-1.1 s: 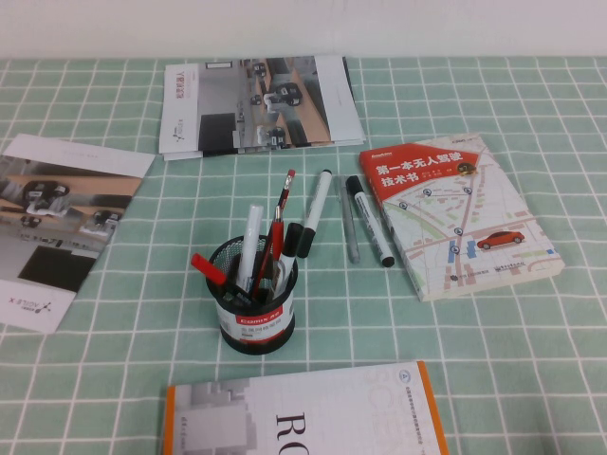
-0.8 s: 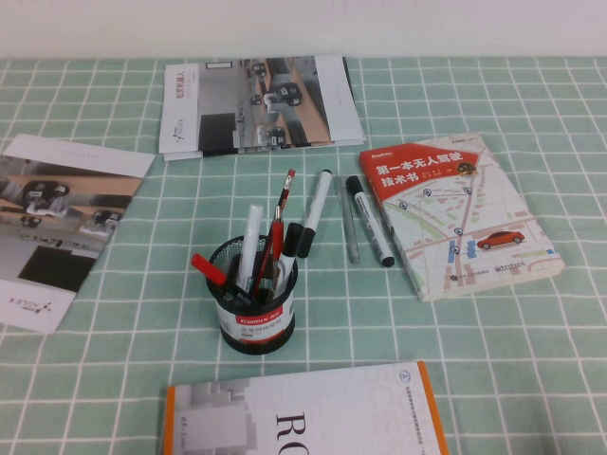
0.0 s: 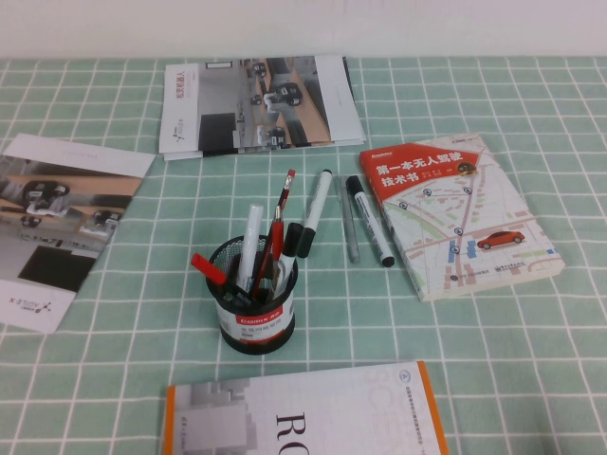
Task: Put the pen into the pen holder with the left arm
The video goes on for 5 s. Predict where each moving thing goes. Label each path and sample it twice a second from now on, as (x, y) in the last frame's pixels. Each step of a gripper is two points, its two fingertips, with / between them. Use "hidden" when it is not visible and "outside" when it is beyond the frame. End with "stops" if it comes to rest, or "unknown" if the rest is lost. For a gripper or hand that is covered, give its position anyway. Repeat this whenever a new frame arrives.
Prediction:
white marker with black cap: (315, 213) (315, 213) (315, 213) (315, 213) (315, 213) (315, 213) (315, 213) (312, 212) (307, 202) (297, 153) (244, 63)
black robot gripper: outside outside outside outside (258, 147)/(270, 148) (269, 173)/(294, 178) (280, 198)/(318, 207) (291, 213)/(318, 221) (297, 213)/(312, 218) (284, 161)/(299, 164) (223, 86)/(239, 85)

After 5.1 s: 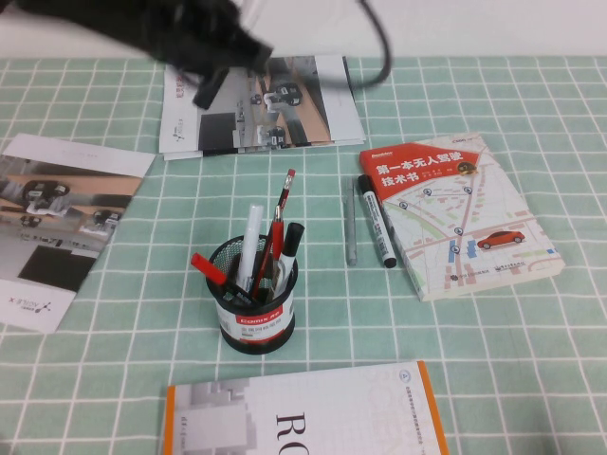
white marker with black cap: (231, 44) (137, 106) (185, 186) (233, 213) (250, 235) (263, 279) (267, 294) stops
black robot gripper: (209, 69)/(225, 68) (127, 128)/(151, 139) (177, 203)/(202, 219) (223, 224)/(246, 237) (238, 242)/(260, 256) (227, 234)/(267, 253) (175, 237)/(195, 248) (125, 274)/(139, 282) outside outside outside

